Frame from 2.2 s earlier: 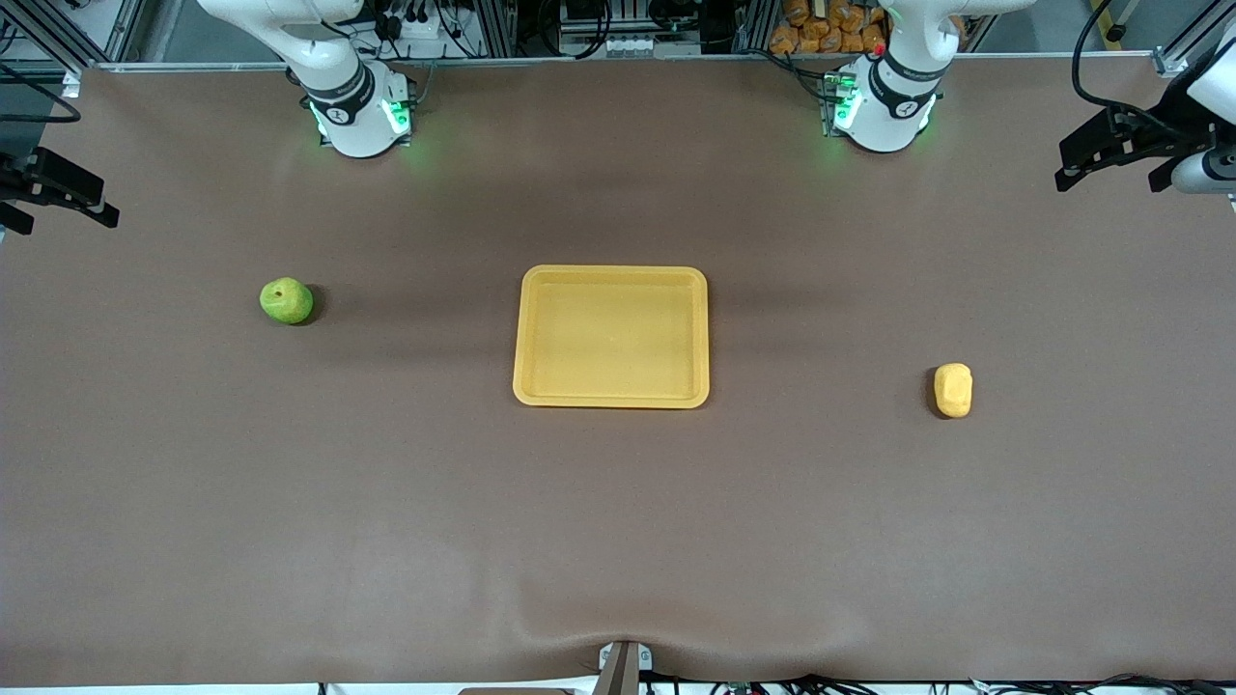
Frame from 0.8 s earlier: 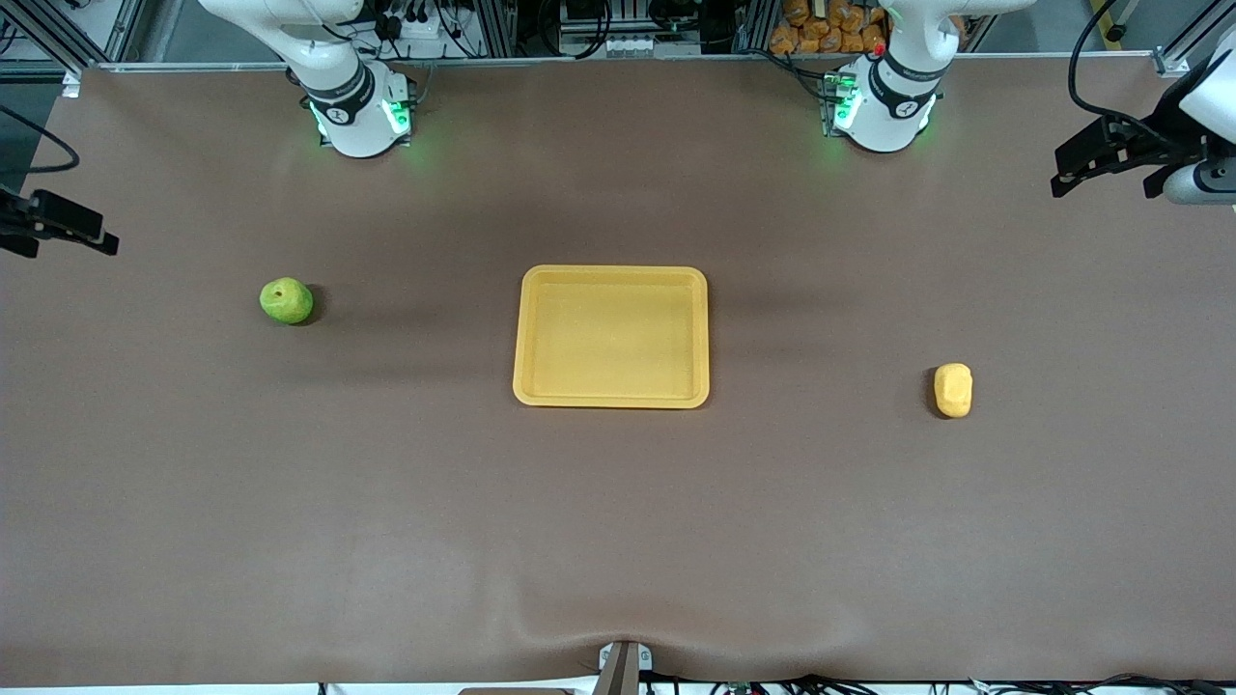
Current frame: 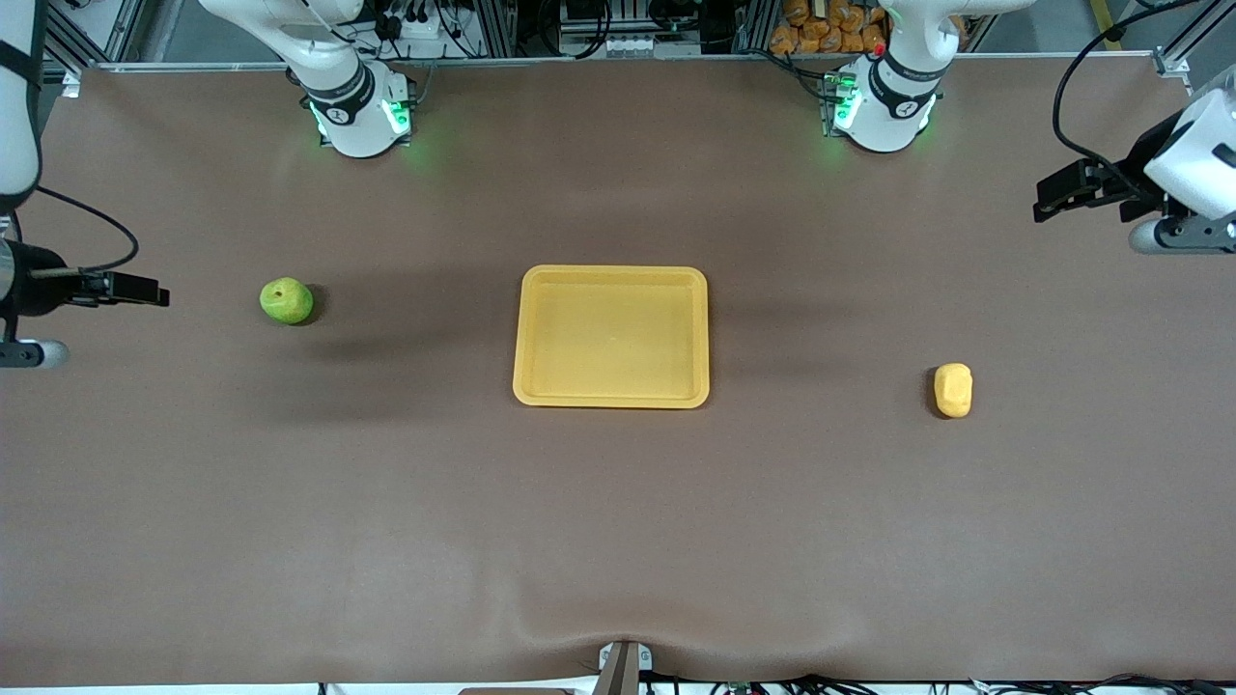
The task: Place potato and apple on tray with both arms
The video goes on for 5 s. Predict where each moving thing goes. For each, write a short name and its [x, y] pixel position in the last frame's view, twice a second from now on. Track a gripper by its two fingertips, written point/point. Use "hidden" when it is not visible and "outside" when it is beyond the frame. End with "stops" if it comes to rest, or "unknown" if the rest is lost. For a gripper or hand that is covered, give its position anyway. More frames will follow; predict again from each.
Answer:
robot's left gripper: [1044, 219]/[1127, 218] [1028, 253]/[1106, 252] [1010, 286]/[1083, 285] [998, 312]/[1067, 310] [993, 336]/[1057, 333] [987, 367]/[1048, 364] [976, 384]/[1034, 385] [968, 392]/[1024, 393] [952, 396]/[1003, 399] [941, 399]/[988, 402] [942, 400]/[982, 402]
robot's right gripper: [99, 299]/[164, 298] [126, 318]/[188, 317] [160, 319]/[217, 319] [186, 313]/[240, 314] [212, 310]/[262, 312] [226, 306]/[274, 309] [236, 304]/[283, 306] [244, 302]/[291, 304] [249, 303]/[295, 306] [260, 303]/[304, 306] [266, 304]/[305, 306]

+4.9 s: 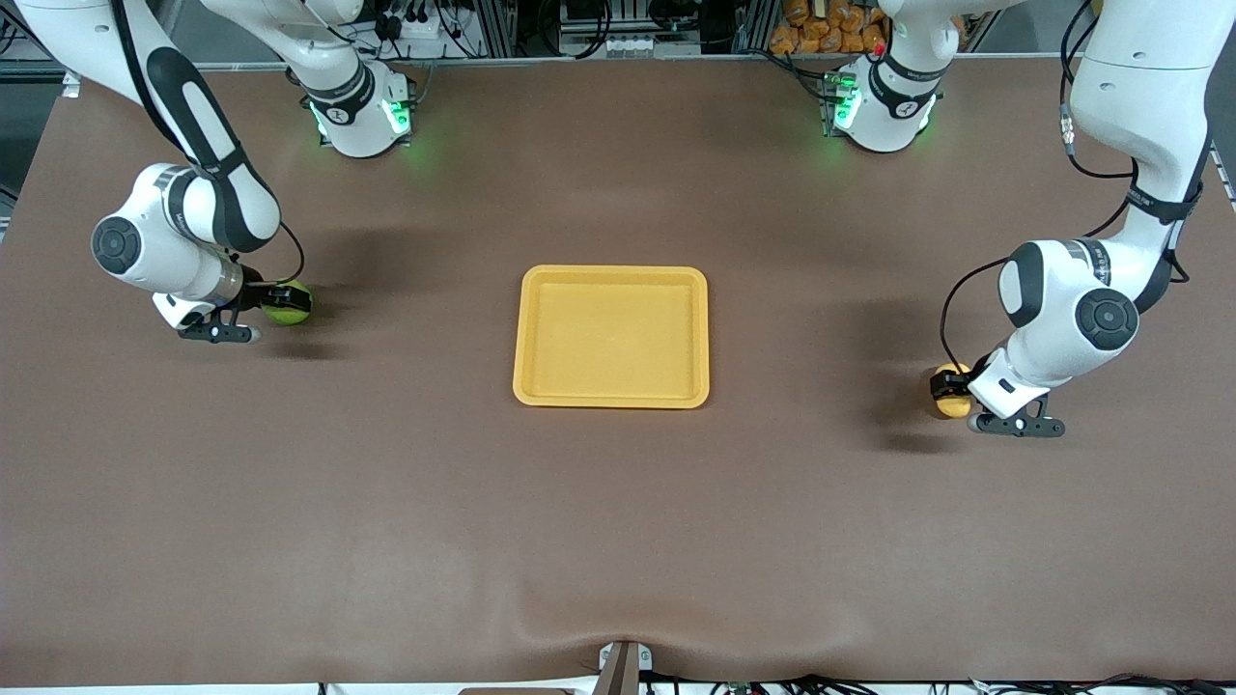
green apple: [286, 301] [285, 301] [279, 301] [298, 303] [318, 304] [341, 305] [375, 303] [397, 303] [429, 301] [458, 304] [486, 307]
yellow potato: [952, 390] [952, 390] [953, 390] [922, 387] [892, 384] [850, 381] [768, 374] [713, 363] [680, 352] stops
robot's left gripper: [941, 399]/[982, 402] [943, 401]/[981, 403] [946, 402]/[974, 404] [939, 404]/[966, 406] [914, 395]/[941, 398] [842, 391]/[870, 392] [761, 386]/[789, 389] [706, 378]/[733, 380] [671, 359]/[697, 360] stops
robot's right gripper: [266, 304]/[304, 306] [267, 305]/[305, 306] [258, 305]/[297, 305] [255, 306]/[295, 305] [283, 308]/[325, 311] [322, 306]/[365, 313] [358, 303]/[402, 313] [378, 300]/[420, 314] [409, 299]/[450, 314] [436, 299]/[475, 316] [466, 302]/[504, 320]

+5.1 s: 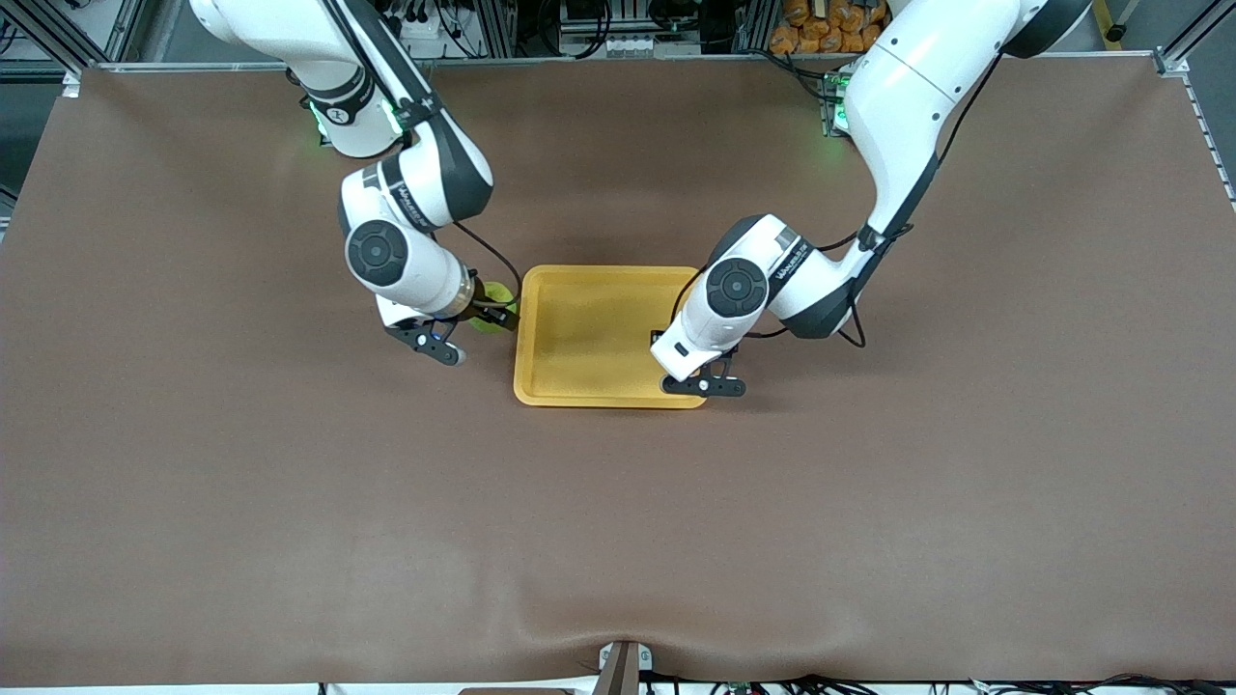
green apple: [491, 307] [516, 313] [538, 321] [550, 325] stops
robot's left gripper: [672, 355]/[698, 356] [659, 362]/[710, 365] [736, 369]/[796, 367] [890, 384]/[960, 385] [1012, 333]/[1093, 329] [1068, 283]/[1156, 277] [1074, 239]/[1161, 235] [1053, 215]/[1138, 213] [1058, 210]/[1143, 207] stops
robot's right gripper: [471, 302]/[509, 320] [499, 306]/[535, 327] [525, 313]/[560, 335] [535, 317]/[568, 339] [534, 317]/[573, 343] [528, 312]/[569, 339] [508, 311]/[551, 341] [477, 319]/[522, 354] [434, 316]/[483, 351] [381, 312]/[429, 352] [326, 310]/[373, 356]

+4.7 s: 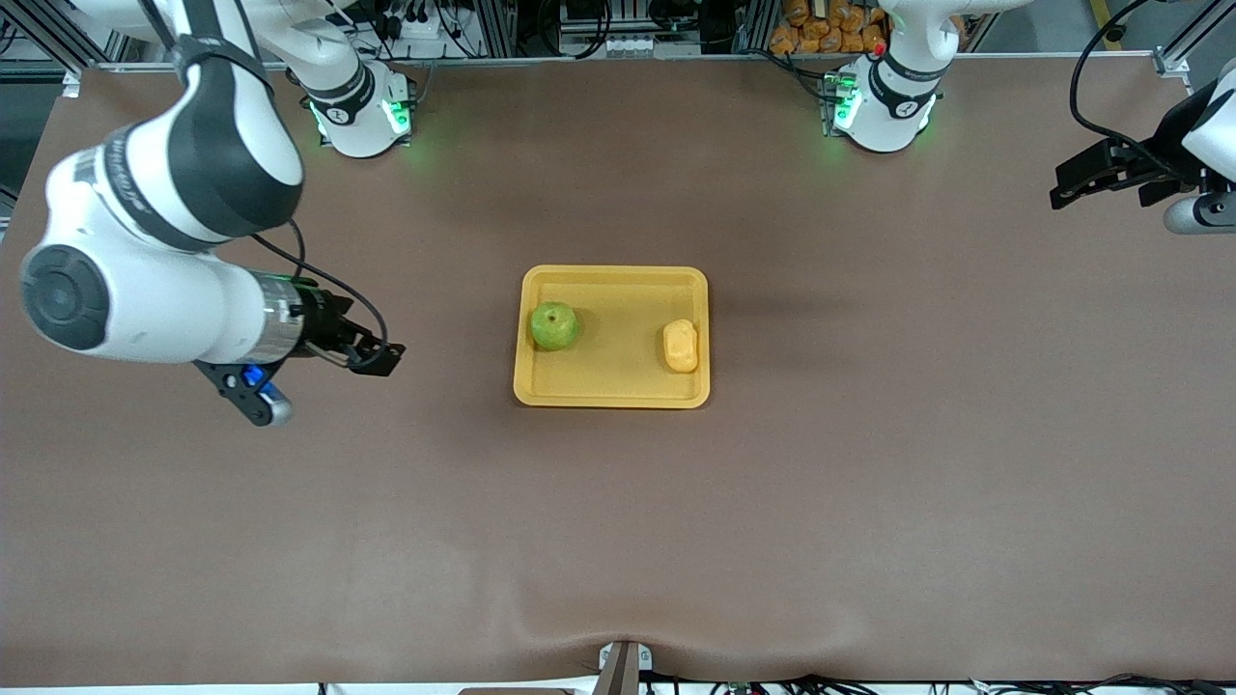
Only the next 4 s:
robot's right gripper: [352, 307]/[401, 350] [291, 312]/[340, 355] [175, 311]/[232, 339] [75, 293]/[148, 305] [3, 269]/[83, 273] [26, 246]/[101, 247] [23, 245]/[101, 245] [17, 244]/[96, 244] [27, 237]/[105, 237]

